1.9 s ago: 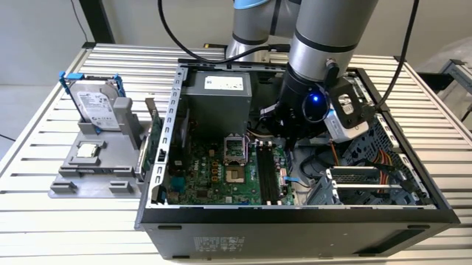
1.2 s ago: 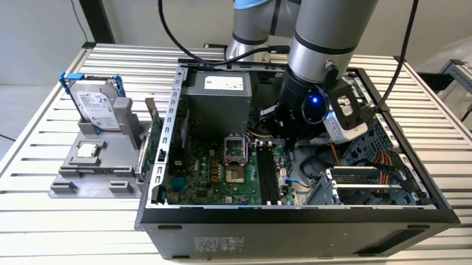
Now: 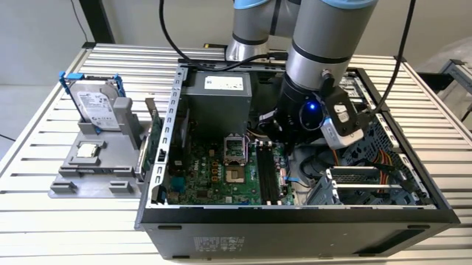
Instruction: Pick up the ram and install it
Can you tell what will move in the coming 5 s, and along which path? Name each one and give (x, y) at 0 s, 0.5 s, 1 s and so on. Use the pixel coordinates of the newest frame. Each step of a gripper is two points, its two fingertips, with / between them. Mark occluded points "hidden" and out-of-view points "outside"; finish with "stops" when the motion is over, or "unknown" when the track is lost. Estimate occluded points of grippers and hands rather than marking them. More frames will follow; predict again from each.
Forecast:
RAM stick: (288, 160) (287, 163) (286, 164) (285, 166) (284, 167) (283, 169) (282, 170) (282, 171) stops
gripper: (286, 152)/(286, 152) (285, 154)/(285, 154) (284, 156)/(284, 156) (284, 158)/(284, 158) (282, 159)/(282, 159) (282, 161)/(282, 161) (281, 162)/(281, 162) (280, 164)/(280, 164) (280, 165)/(280, 165) stops

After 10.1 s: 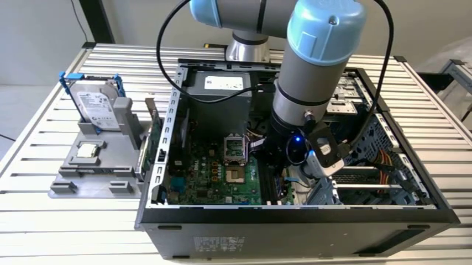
gripper: (276, 172)/(276, 172) (276, 173)/(276, 173) (276, 173)/(276, 173) (276, 173)/(276, 173) (297, 170)/(256, 170) (298, 168)/(257, 168) (301, 162)/(258, 162) (295, 161)/(265, 161) (279, 164)/(279, 164) stops

